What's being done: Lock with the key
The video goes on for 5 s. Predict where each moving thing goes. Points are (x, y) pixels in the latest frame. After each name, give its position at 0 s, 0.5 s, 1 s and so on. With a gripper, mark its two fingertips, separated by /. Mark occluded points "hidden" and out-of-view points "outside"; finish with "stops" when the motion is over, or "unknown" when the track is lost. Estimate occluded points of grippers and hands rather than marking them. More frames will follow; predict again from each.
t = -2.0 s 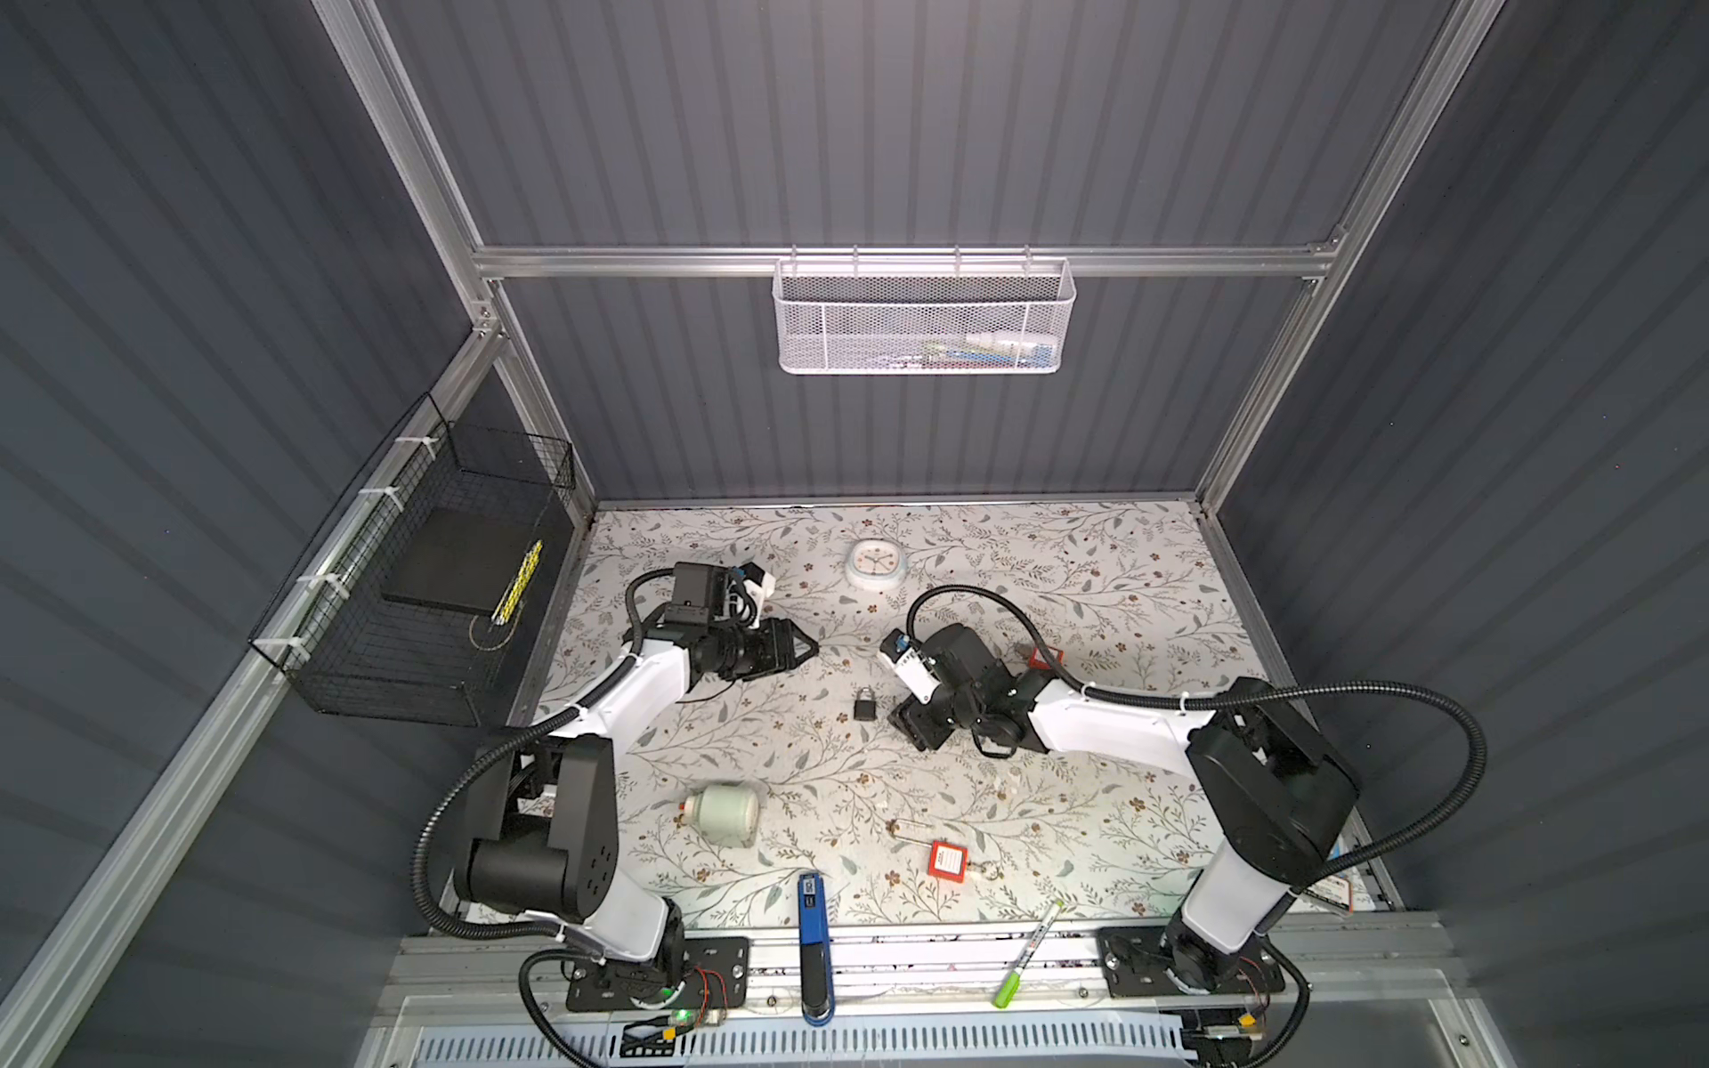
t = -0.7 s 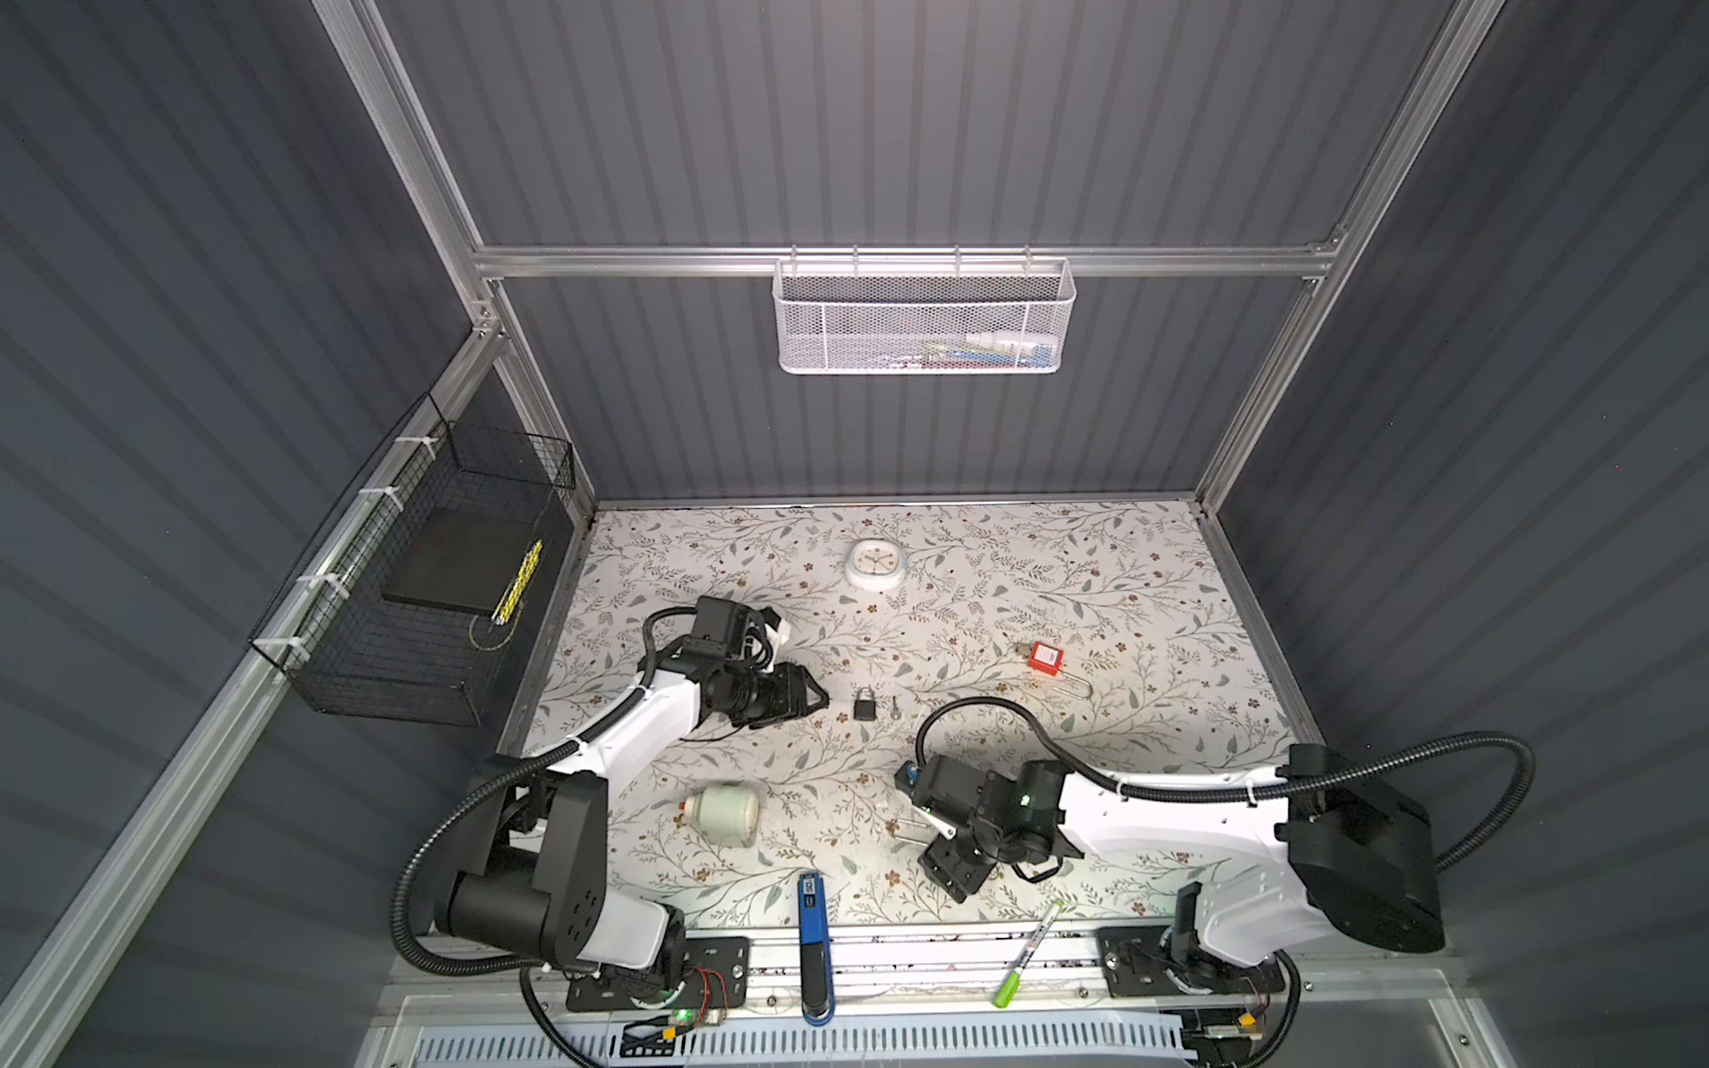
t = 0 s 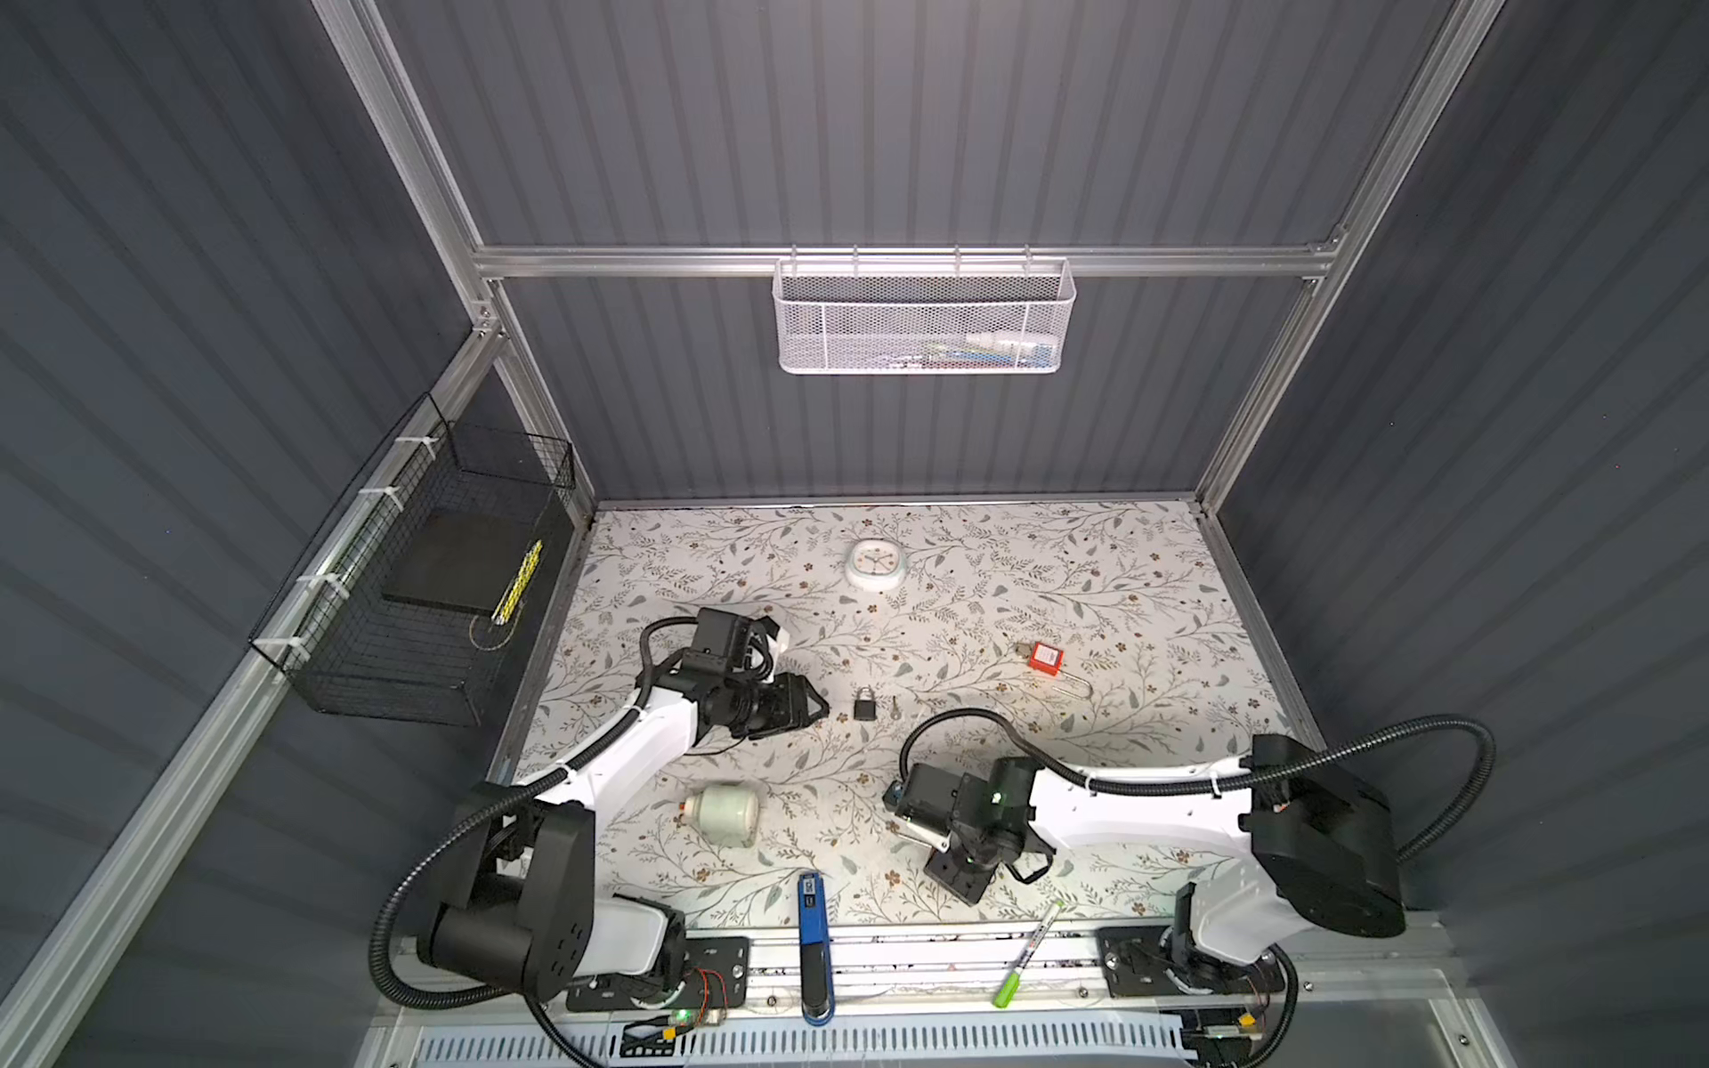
red padlock: hidden hidden (943, 753) (919, 723) (905, 702) (900, 671) (925, 602) (926, 578) stops
robot's left gripper: (799, 718)/(828, 711) (804, 713)/(833, 703) (831, 711)/(858, 703) (879, 706)/(899, 699) (900, 703)/(910, 699) (906, 682)/(913, 679) (927, 600)/(930, 595) (928, 582)/(930, 577) stops
robot's right gripper: (944, 885)/(964, 851) (947, 882)/(961, 853) (947, 784)/(967, 766) (927, 748)/(948, 732) (899, 718)/(918, 701) (913, 705)/(948, 678) (1000, 606)/(1032, 621) (961, 582)/(974, 605) (940, 578)/(942, 600) (933, 577)/(932, 588) (934, 576)/(933, 582)

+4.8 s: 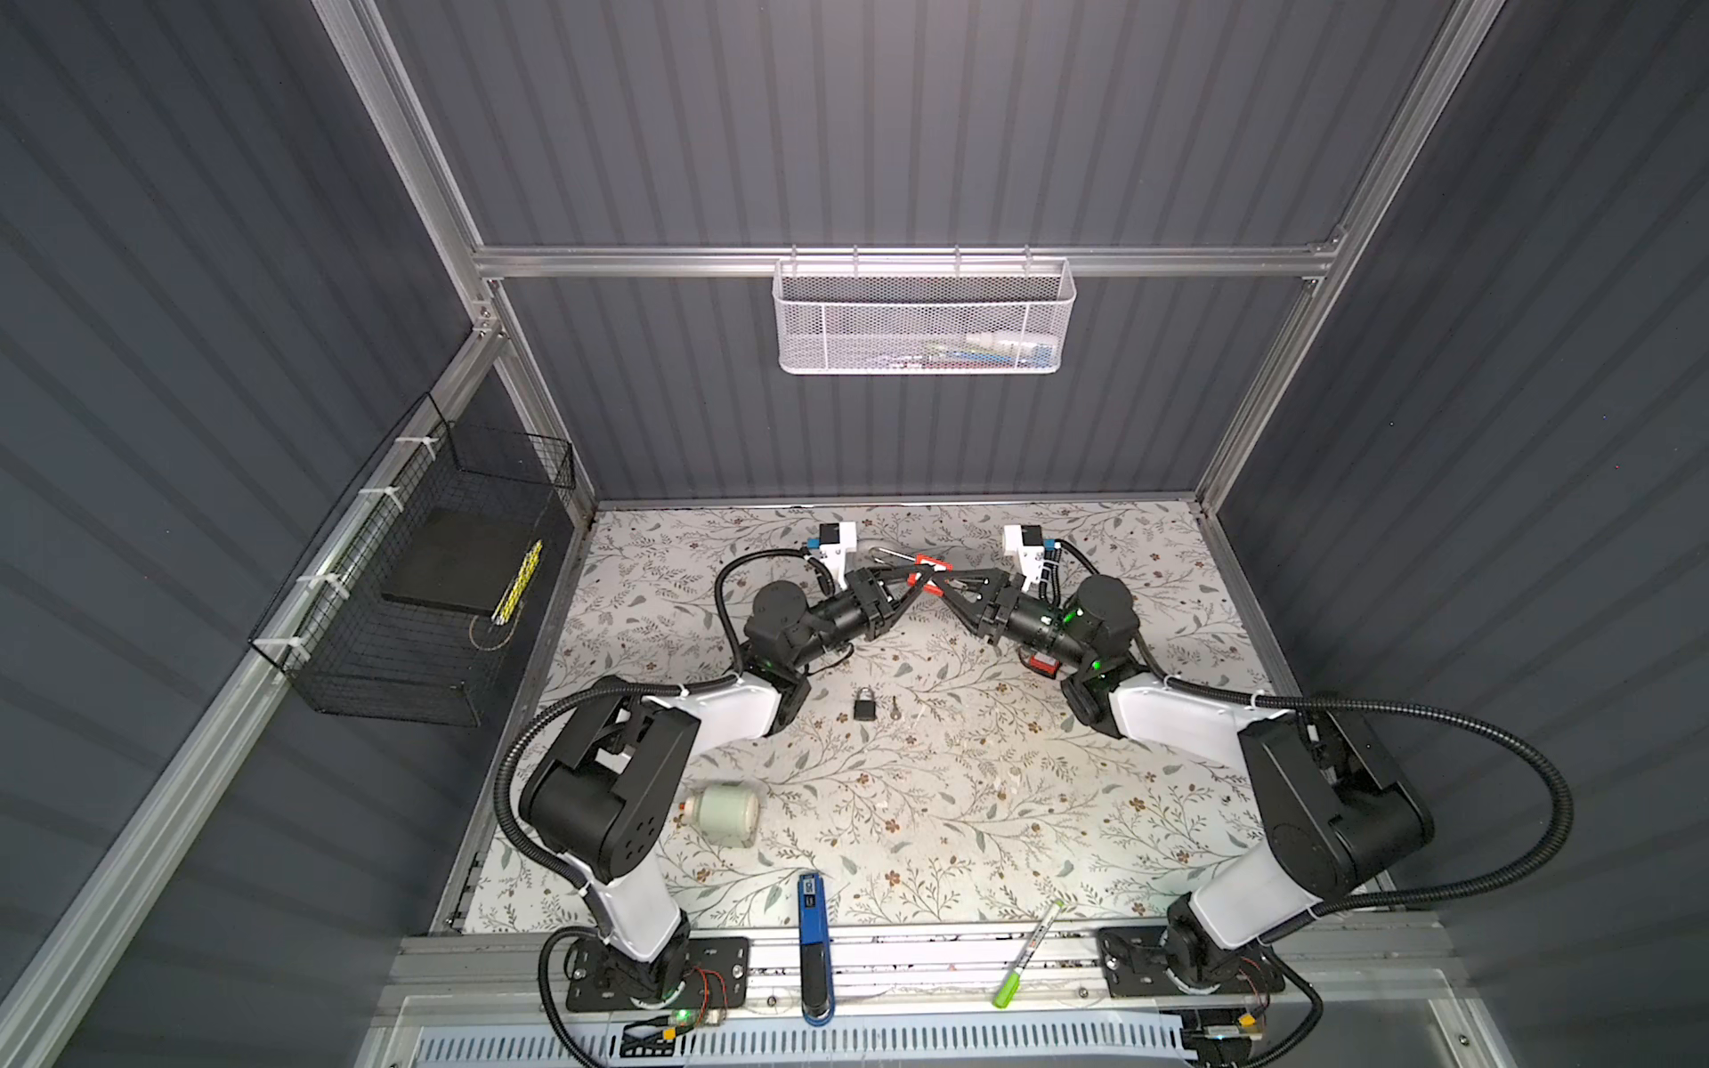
robot's left gripper: (930, 576)/(931, 571) (928, 578)/(932, 565) (911, 579)/(918, 567) (884, 572)/(891, 559) (891, 576)/(894, 564) (894, 580)/(901, 567) (897, 579)/(902, 569) (899, 576)/(902, 570) (900, 571)/(900, 570) (895, 564)/(895, 563) (891, 559)/(891, 558)
robot's right gripper: (933, 577)/(933, 585) (934, 576)/(933, 582) (940, 575)/(940, 581) (947, 597)/(947, 602) (948, 603)/(947, 608) (952, 605)/(951, 610) (954, 604)/(954, 609) (952, 606)/(951, 611) (949, 605)/(949, 610) (943, 598)/(942, 603) (937, 593)/(936, 598)

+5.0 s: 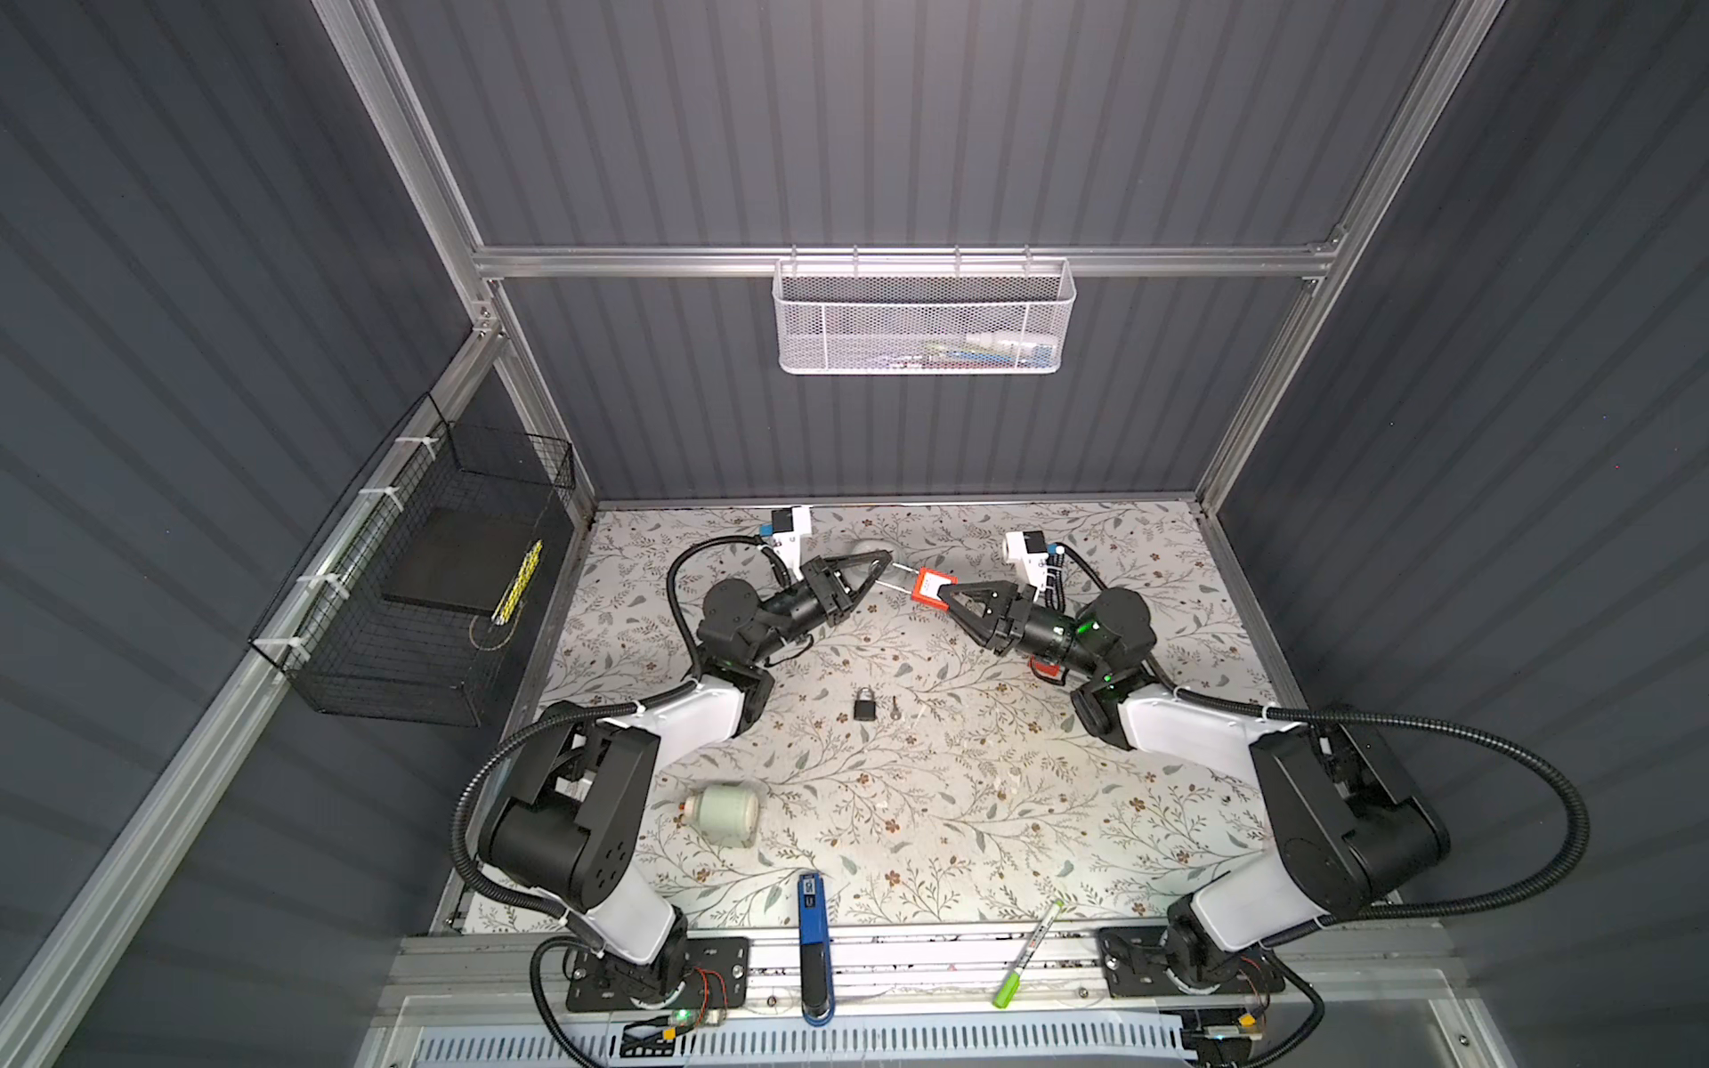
robot's left gripper: (891, 559)/(891, 558) (890, 557)/(890, 556) (896, 560)/(896, 559) (897, 561)/(898, 559) (913, 585)/(918, 576) stops
robot's right gripper: (937, 593)/(936, 598) (937, 591)/(936, 596) (929, 591)/(929, 595) (928, 590)/(928, 594) (936, 599)/(936, 604) (935, 599)/(934, 604) (924, 603)/(924, 608) (923, 601)/(922, 606) (946, 597)/(943, 610) (942, 602)/(941, 617) (940, 619)/(943, 635)

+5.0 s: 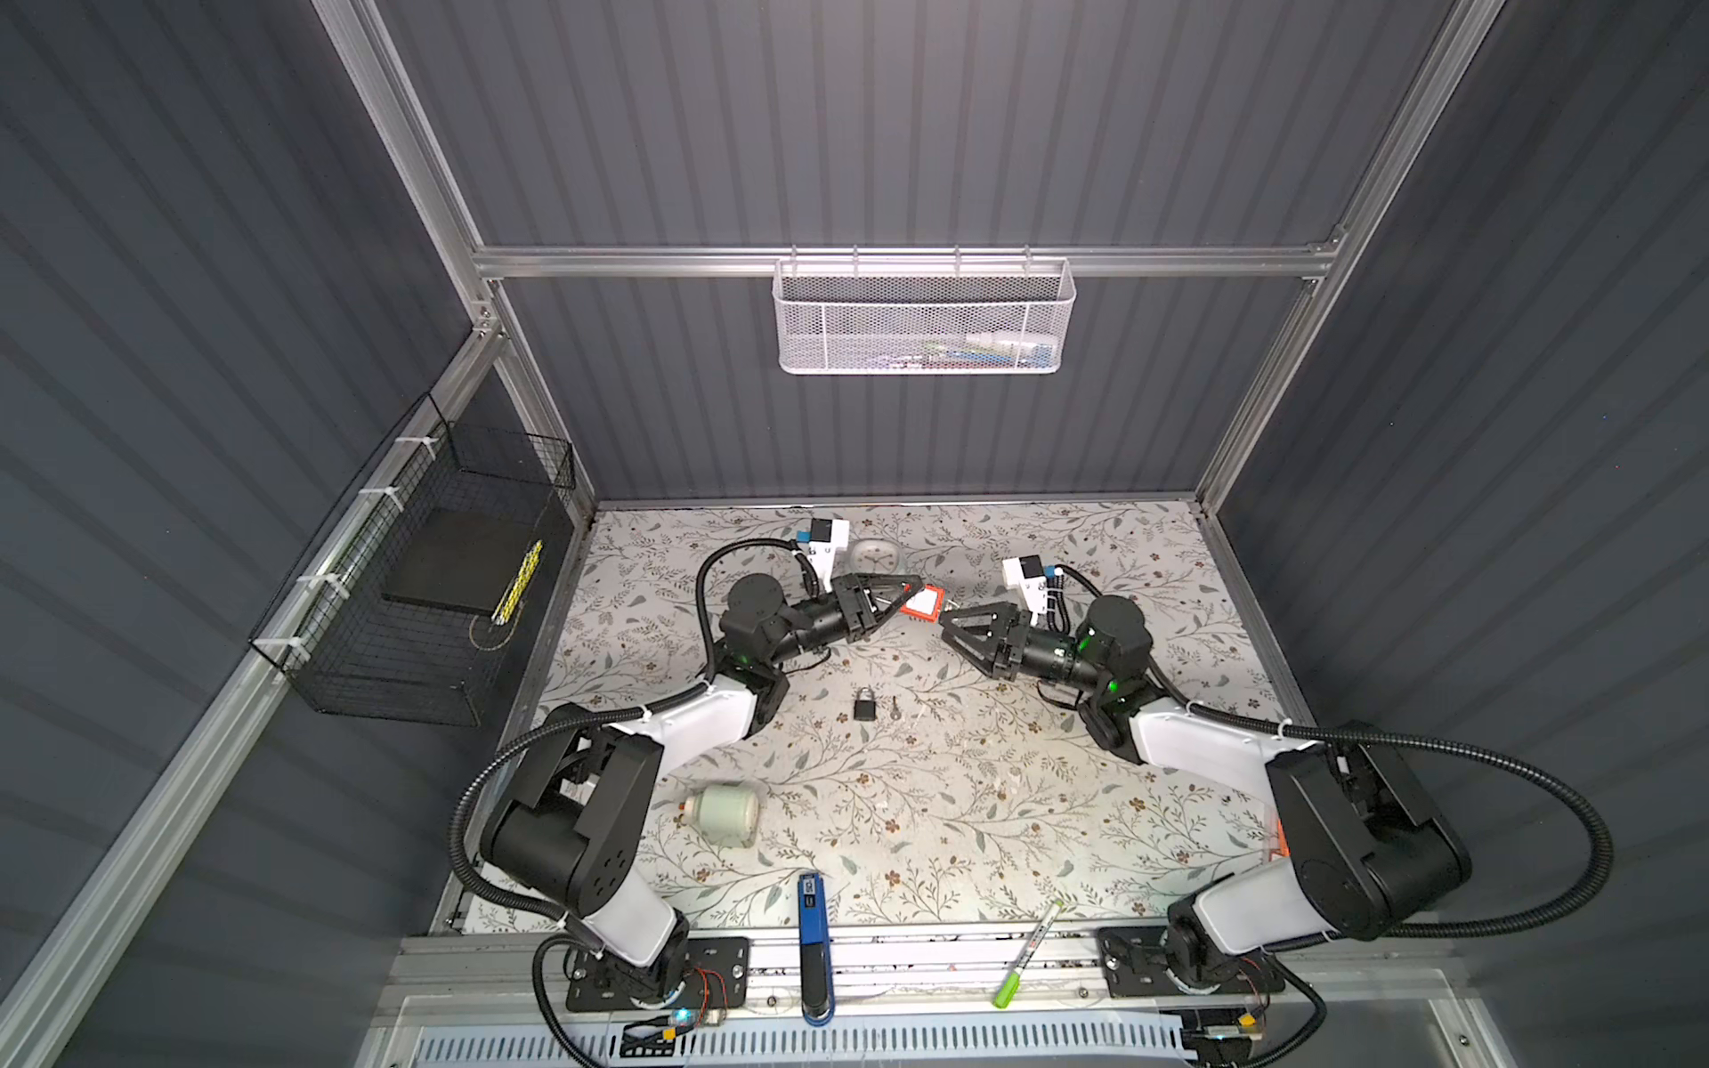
red padlock: (919, 601) (919, 601) (919, 601) (919, 601) (920, 601) (925, 602) (929, 608) (911, 604) (910, 652) (920, 705) (925, 704)
small key: (951, 611) (951, 611) (951, 611) (951, 611) (951, 611) (956, 610) (970, 618) (991, 629) (1005, 651) stops
robot's left gripper: (918, 586)/(920, 582) (918, 586)/(920, 582) (918, 585)/(920, 582) (918, 584)/(920, 581) (918, 584)/(920, 581) (922, 587)/(924, 584) (925, 591)/(927, 587) (906, 585)/(910, 581) (911, 639)/(919, 636) (925, 700)/(935, 698) (928, 694)/(941, 693)
robot's right gripper: (940, 619)/(943, 635) (949, 628)/(952, 641) (979, 612)/(984, 618) (963, 601)/(964, 605) (949, 601)/(949, 603) (958, 608)/(958, 609) (971, 616)/(971, 616) (989, 626)/(989, 627) (1011, 648)/(1012, 649) stops

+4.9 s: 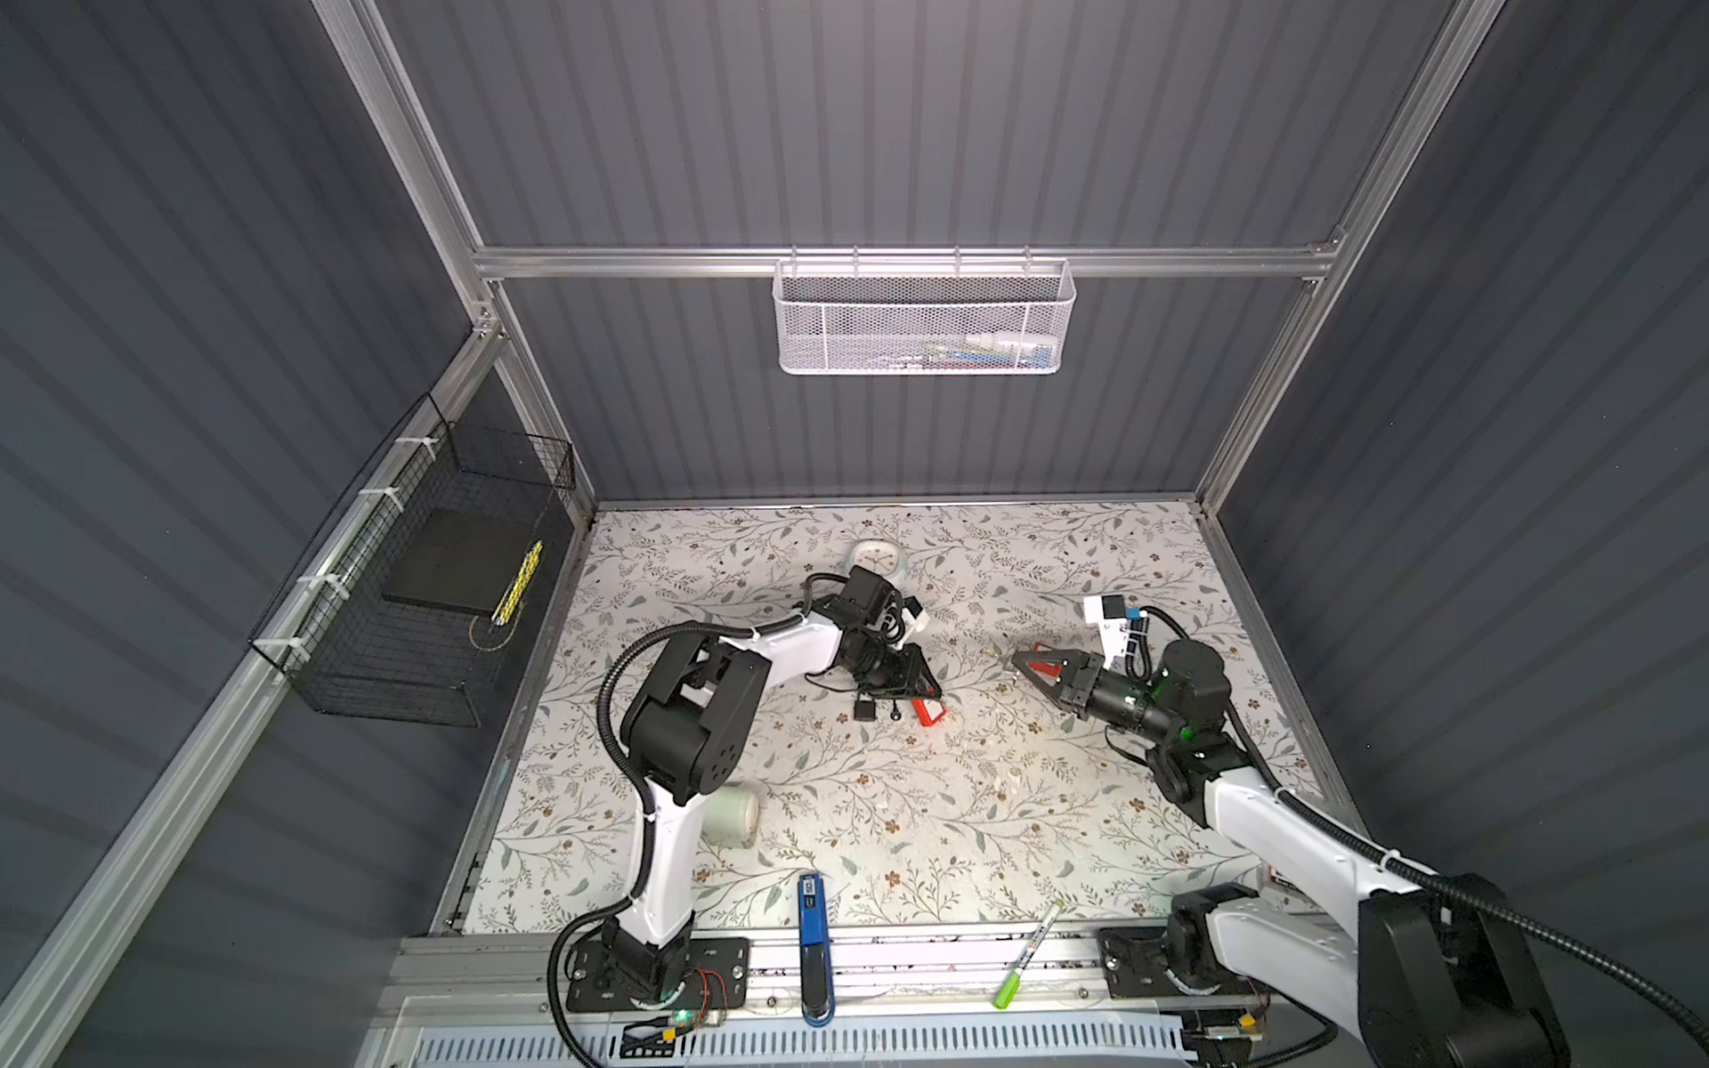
small key: (1012, 659) (1015, 662) (1018, 663) (1024, 668) (1032, 670) (1033, 670) (1033, 670) (1035, 675) (1036, 680) (1003, 698) (974, 707)
robot's left gripper: (929, 695)/(939, 694) (926, 687)/(947, 686) (929, 676)/(952, 675) (924, 659)/(949, 658) (942, 674)/(967, 675) (945, 681)/(970, 685) (950, 681)/(972, 684) (949, 684)/(972, 688) (950, 649)/(975, 654) (899, 654)/(926, 654) (893, 660)/(919, 660)
robot's right gripper: (1015, 657)/(1015, 658) (1018, 661)/(1018, 662) (1024, 664)/(1024, 665) (1029, 666)/(1029, 667) (1038, 669)/(1039, 670) (1040, 669)/(1040, 670) (1040, 669)/(1040, 670) (1039, 669)/(1040, 670) (1041, 678)/(1042, 679) (1012, 705)/(1013, 706) (984, 709)/(986, 710)

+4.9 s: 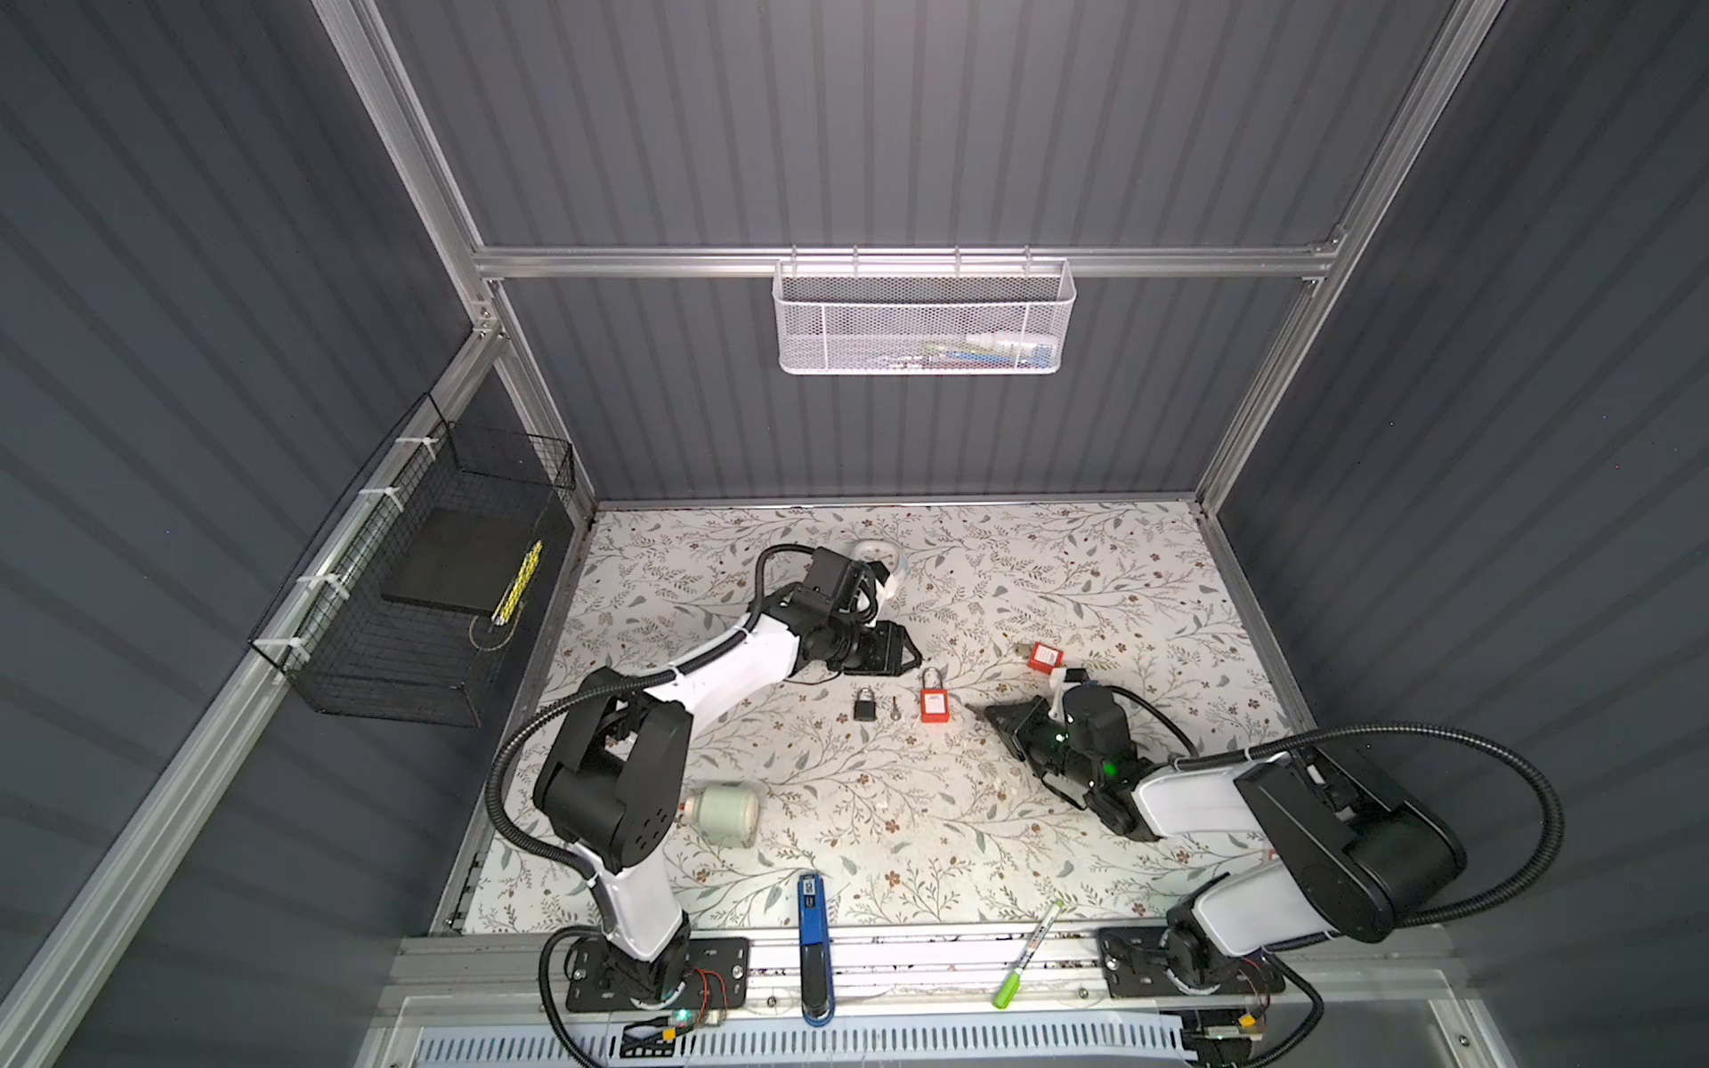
robot's right gripper: (987, 711)/(988, 713) (976, 702)/(977, 704) (970, 699)/(979, 719) (972, 703)/(983, 733) (958, 696)/(970, 732) (956, 688)/(963, 725) (999, 656)/(1021, 691) (1053, 645)/(1104, 667) (1047, 650)/(1098, 666) (1038, 666)/(1088, 683) (1001, 675)/(1048, 693)

